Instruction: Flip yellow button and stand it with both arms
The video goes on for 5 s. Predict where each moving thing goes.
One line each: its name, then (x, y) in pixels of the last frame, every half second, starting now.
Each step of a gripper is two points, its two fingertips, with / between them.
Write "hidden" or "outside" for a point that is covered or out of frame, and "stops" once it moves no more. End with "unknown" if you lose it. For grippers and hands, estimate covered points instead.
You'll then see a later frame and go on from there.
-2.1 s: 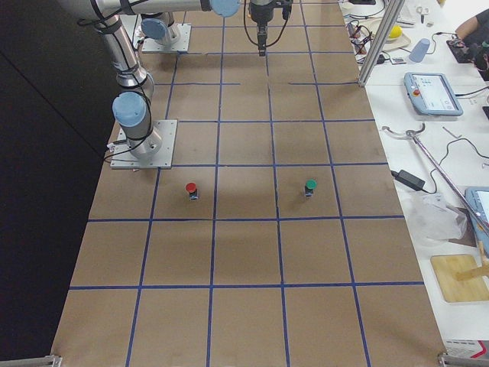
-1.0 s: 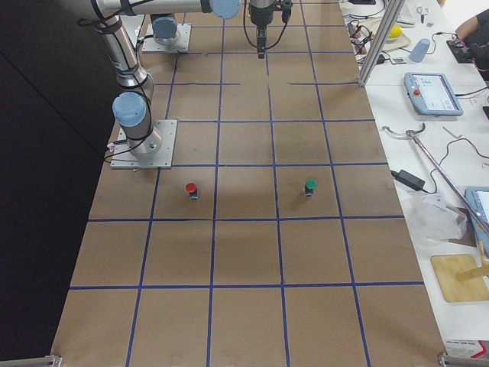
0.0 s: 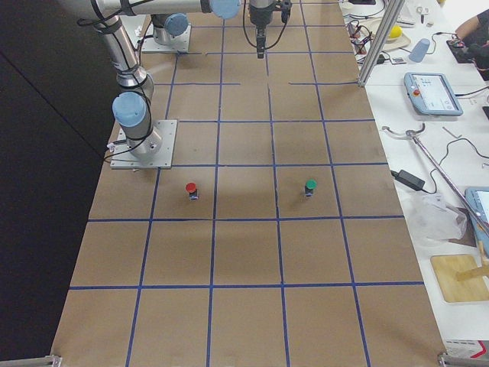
robot's left gripper: outside (256, 0)/(249, 6) (253, 3)/(246, 9) (252, 5)/(246, 10) (253, 6)/(250, 9) (262, 3)/(258, 5) outside outside outside outside outside
robot's right gripper: (261, 42)/(261, 58) (260, 42)/(260, 58) (260, 42)/(259, 58) (255, 43)/(254, 58) (253, 43)/(252, 59) (259, 41)/(258, 57) (261, 41)/(260, 58) (265, 31)/(260, 52) (270, 3)/(259, 25) outside/(255, 13) outside/(251, 4)

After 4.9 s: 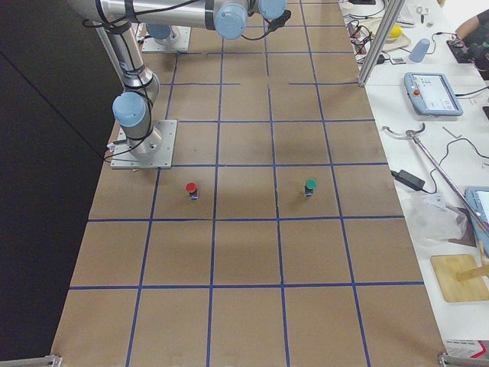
yellow push button: hidden hidden hidden hidden hidden hidden hidden hidden hidden (250, 98) (248, 113)
robot's left gripper: outside outside outside outside outside outside outside (253, 7)/outside (254, 10)/(254, 10) (256, 2)/(254, 10) (256, 0)/(256, 9)
robot's right gripper: outside/(251, 5) outside/(250, 3) outside/(250, 1) outside outside outside outside (265, 16)/(261, 24) (251, 55)/(252, 64) (247, 87)/(253, 93) (250, 108)/(258, 111)

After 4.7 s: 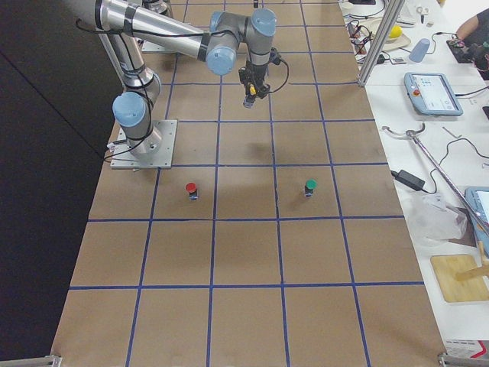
yellow push button: (250, 98) (247, 127) (244, 157) (244, 175) (246, 182) (246, 187) stops
robot's left gripper: (256, 1)/(255, 9) outside/(257, 6) outside/(258, 2) outside outside outside outside outside outside outside outside
robot's right gripper: (248, 97)/(255, 101) (249, 122)/(257, 124) (242, 154)/(251, 153) (236, 179)/(245, 176) (241, 186)/(249, 182) (243, 188)/(251, 184) (238, 191)/(256, 183) (236, 179)/(259, 174) (229, 134)/(255, 135) (238, 89)/(260, 99) (252, 60)/(265, 77)

